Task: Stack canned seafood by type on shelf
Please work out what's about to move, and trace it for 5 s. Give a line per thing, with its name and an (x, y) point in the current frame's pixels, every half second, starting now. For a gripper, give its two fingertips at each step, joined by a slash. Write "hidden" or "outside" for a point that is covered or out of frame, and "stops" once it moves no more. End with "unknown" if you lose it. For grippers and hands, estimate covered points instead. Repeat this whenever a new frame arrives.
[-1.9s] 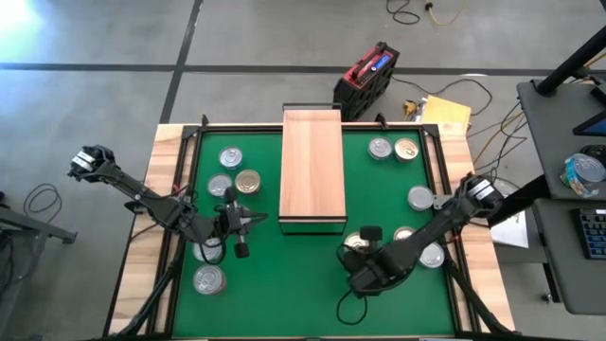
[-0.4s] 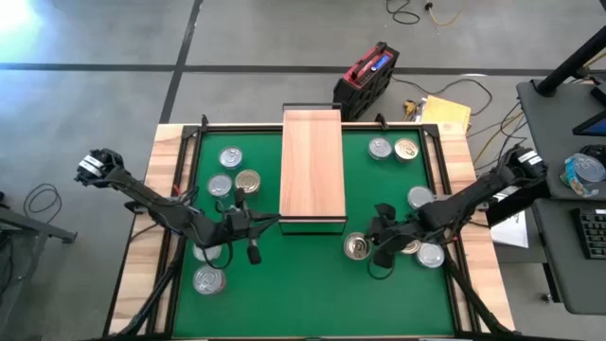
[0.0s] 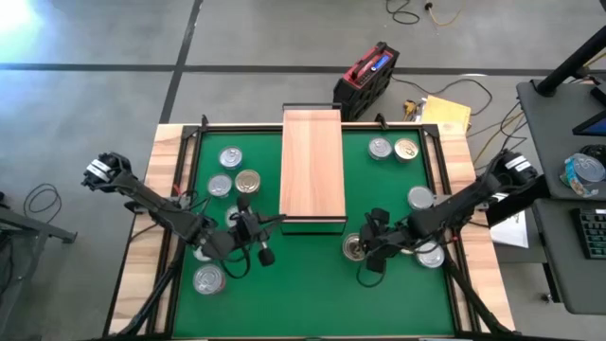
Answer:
gold-lidded seafood can: (356, 247) (362, 260) stops
robot's left gripper: (286, 217)/(286, 217) (285, 246)/(285, 246) (278, 253)/(278, 253) (271, 244)/(271, 244) (282, 252)/(282, 252) (289, 254)/(289, 254) (281, 236)/(281, 236) (268, 219)/(268, 219) (261, 214)/(261, 214) stops
robot's right gripper: (361, 244)/(361, 244) (367, 254)/(367, 254) (373, 248)/(373, 248) (370, 246)/(370, 246) (365, 243)/(365, 238) (363, 244)/(365, 234) (363, 244)/(364, 234) (365, 248)/(365, 239) (366, 251)/(366, 238) (363, 253)/(364, 243) (363, 250)/(364, 245)

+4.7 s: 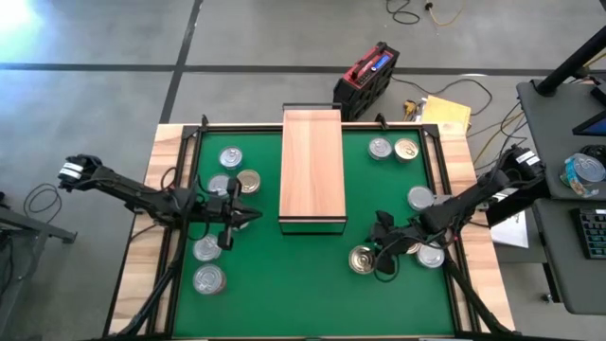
robot's left gripper: (262, 215)/(262, 215) (263, 215)/(263, 215) (263, 215)/(263, 215) (263, 215)/(263, 215) (263, 215)/(263, 215) (264, 215)/(264, 215) (275, 220)/(275, 220) (284, 224)/(284, 224) (275, 220)/(275, 220) (275, 226)/(275, 226) (284, 233)/(284, 233)
robot's right gripper: (364, 252)/(364, 243) (363, 248)/(363, 247) (364, 250)/(364, 250) (366, 255)/(366, 255) (368, 257)/(368, 257) (369, 254)/(369, 254) (364, 246)/(364, 246) (370, 249)/(370, 249) (364, 247)/(364, 246) (368, 253)/(368, 253) (362, 255)/(362, 255)

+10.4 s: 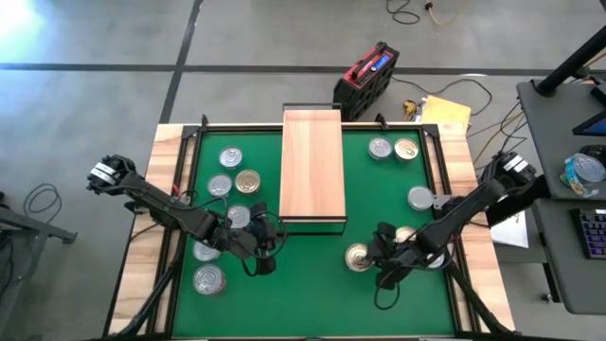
robot's left gripper: (290, 236)/(290, 236) (296, 238)/(296, 238) (306, 255)/(306, 255) (311, 260)/(311, 260) stops
robot's right gripper: (366, 258)/(366, 258) (367, 254)/(367, 254) (362, 243)/(362, 243) (360, 247)/(360, 247) (360, 248)/(360, 246) (361, 253)/(362, 240) (358, 255)/(362, 232) (360, 260)/(362, 237) stops

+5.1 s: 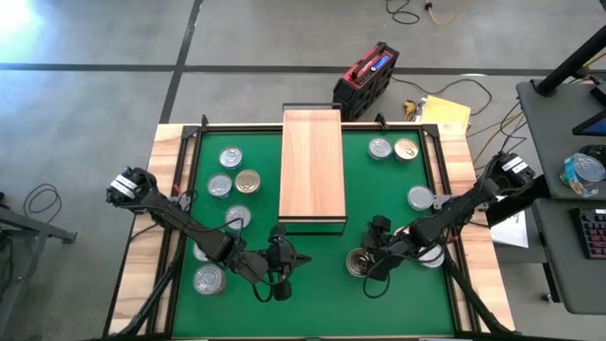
robot's right gripper: (360, 260)/(363, 238) (358, 258)/(361, 235) (357, 257)/(360, 234) (356, 256)/(359, 233) (355, 256)/(359, 233) (353, 257)/(356, 234) (354, 261)/(357, 239) (357, 257)/(358, 237) (359, 263)/(360, 242) (359, 263)/(359, 246) (359, 254)/(359, 252)

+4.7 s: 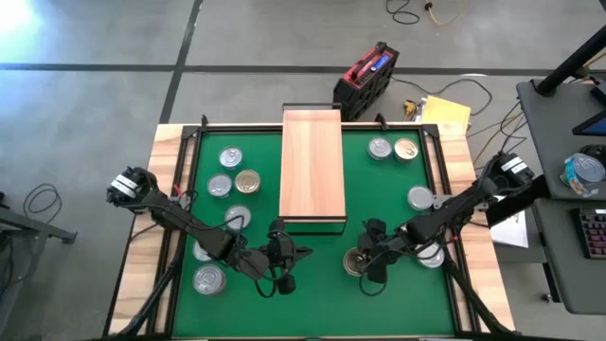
gold-lidded seafood can: (356, 261) (356, 265) (358, 265) (360, 265) (360, 265) (359, 266) (359, 267) (359, 267) (359, 269) (360, 270) (373, 278)
robot's left gripper: (312, 251)/(312, 251) (312, 251)/(312, 251) (312, 251)/(312, 251) (312, 251)/(312, 251) (296, 226)/(296, 226) (289, 245)/(289, 245) stops
robot's right gripper: (359, 260)/(360, 249) (359, 253)/(359, 253) (360, 253)/(360, 253) (365, 248)/(365, 248) (383, 254)/(383, 254) (379, 265)/(379, 265) (367, 270)/(367, 269) (370, 272)/(370, 272) (369, 271)/(369, 271) (371, 273)/(371, 273) (376, 280)/(376, 280)

